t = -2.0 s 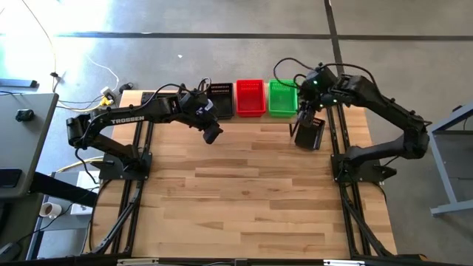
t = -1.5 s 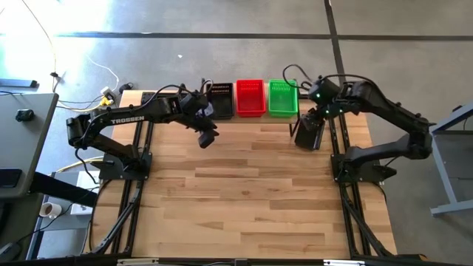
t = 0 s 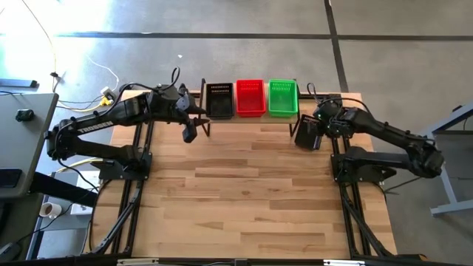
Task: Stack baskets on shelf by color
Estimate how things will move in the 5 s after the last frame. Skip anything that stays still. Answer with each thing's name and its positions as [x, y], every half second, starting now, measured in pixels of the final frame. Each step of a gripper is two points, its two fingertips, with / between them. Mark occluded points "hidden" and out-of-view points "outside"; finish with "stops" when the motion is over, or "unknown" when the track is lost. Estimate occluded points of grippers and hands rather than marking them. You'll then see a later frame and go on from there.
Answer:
black plastic basket: [310, 133] [310, 133] [310, 132] [314, 127] [319, 108] [315, 94] [285, 111] [254, 128] [232, 140] [223, 145] [220, 146]
robot's left gripper: [208, 113]/[209, 121] [208, 114]/[209, 121] [208, 114]/[209, 121] [207, 114]/[209, 121] [209, 117]/[210, 125] [211, 126]/[212, 134] [215, 142]/[216, 151] [217, 159]/[217, 168] [220, 167]/[220, 176] [221, 167]/[221, 175] [218, 159]/[219, 166]
robot's right gripper: [319, 132]/[324, 132] [320, 130]/[324, 131] [319, 134]/[322, 134] [324, 127]/[324, 127] [335, 106]/[335, 106] [331, 87]/[331, 87] [292, 103]/[292, 103] [260, 122]/[260, 122] [243, 134]/[243, 134] [233, 136]/[233, 136] [229, 142]/[229, 142]

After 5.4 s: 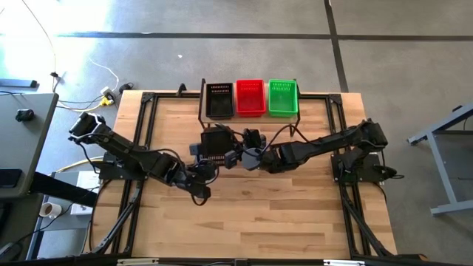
black plastic basket: [217, 146] [217, 147] [216, 148] [215, 137] [215, 126] [214, 115] [217, 97] stops
robot's left gripper: [218, 165]/[218, 165] [216, 166]/[216, 169] [213, 161]/[213, 166] [213, 164]/[213, 165] [214, 163]/[214, 163] [215, 134]/[215, 134] [218, 112]/[218, 112] [220, 109]/[220, 109] [221, 110]/[221, 110] stops
robot's right gripper: [229, 143]/[229, 143] [228, 144]/[228, 144] [227, 146]/[227, 146] [226, 146]/[227, 145] [228, 130]/[234, 127] [243, 110]/[248, 106] [245, 109]/[250, 105] [246, 105]/[252, 101] [248, 100]/[254, 97] stops

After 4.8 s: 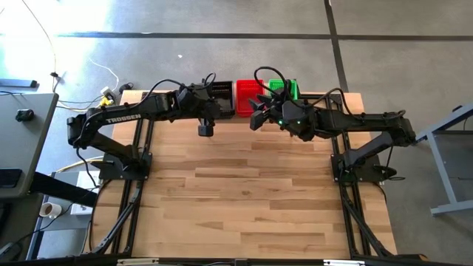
robot's left gripper: [221, 108]/[221, 112] [215, 102]/[216, 109] [213, 99]/[214, 106] [213, 103]/[215, 109] [208, 96]/[210, 103] [196, 113]/[198, 120] [193, 133]/[194, 139] [186, 137]/[187, 143] stops
robot's right gripper: [249, 99]/[255, 96] [249, 98]/[256, 95] [249, 98]/[256, 95] [249, 98]/[256, 95] [249, 98]/[256, 95] [260, 100]/[267, 94] [288, 87]/[295, 82] [310, 91]/[317, 86] [310, 113]/[314, 108] [314, 133]/[314, 127] [310, 145]/[309, 138]

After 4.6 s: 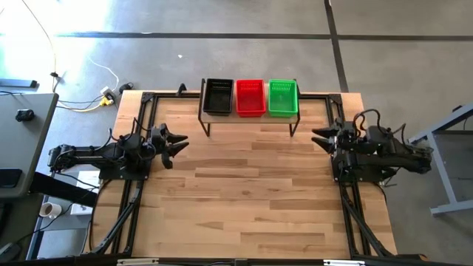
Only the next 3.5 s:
robot's right gripper: [311, 137]/[312, 131] [308, 146]/[308, 139] [297, 155]/[297, 148] stops

